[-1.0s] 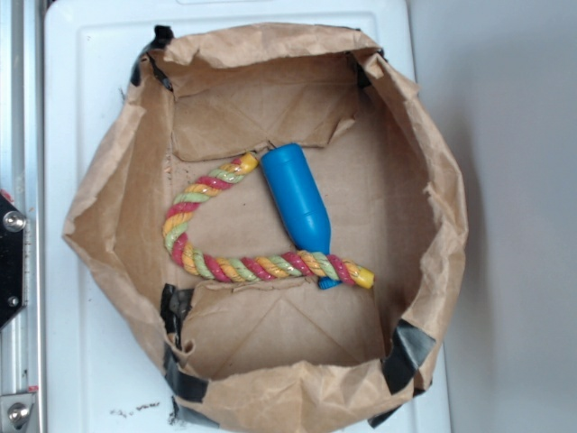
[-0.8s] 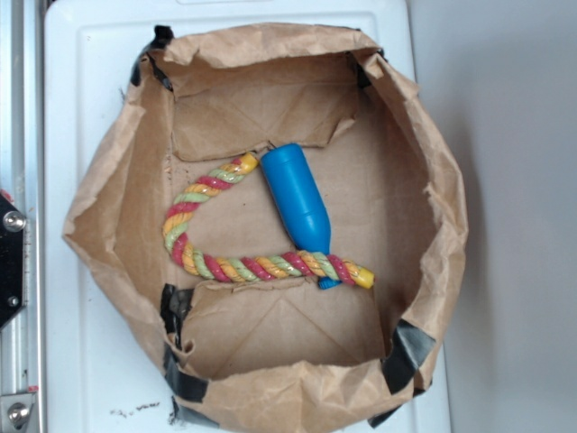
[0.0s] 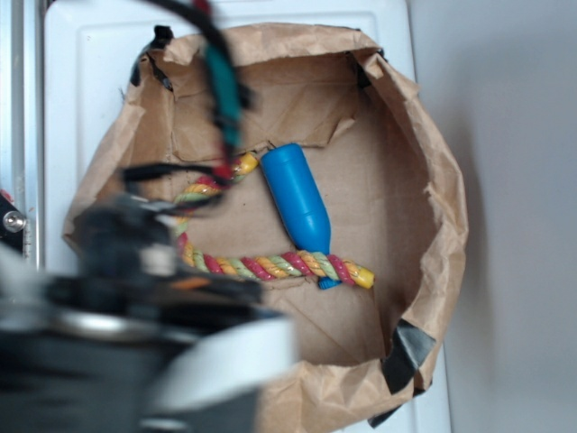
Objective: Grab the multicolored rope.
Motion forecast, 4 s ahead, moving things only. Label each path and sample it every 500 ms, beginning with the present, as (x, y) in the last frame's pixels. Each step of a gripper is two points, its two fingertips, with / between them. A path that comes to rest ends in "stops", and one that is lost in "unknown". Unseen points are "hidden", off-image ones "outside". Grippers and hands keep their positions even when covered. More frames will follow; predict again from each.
multicolored rope: (243, 238) (243, 238) (243, 238) (243, 238) (243, 238) (245, 238) (256, 241) (275, 248) (294, 255)
blue plastic bottle: (299, 206) (299, 206) (299, 206) (299, 206) (299, 206) (318, 204) (333, 203) hidden hidden
robot gripper: (113, 347)/(194, 352) (246, 218)/(322, 215) (272, 195)/(347, 190) (254, 222)/(327, 220) (248, 251)/(316, 249) (281, 269)/(330, 269) (310, 264)/(335, 264) (317, 255)/(344, 254) (325, 246)/(353, 244)

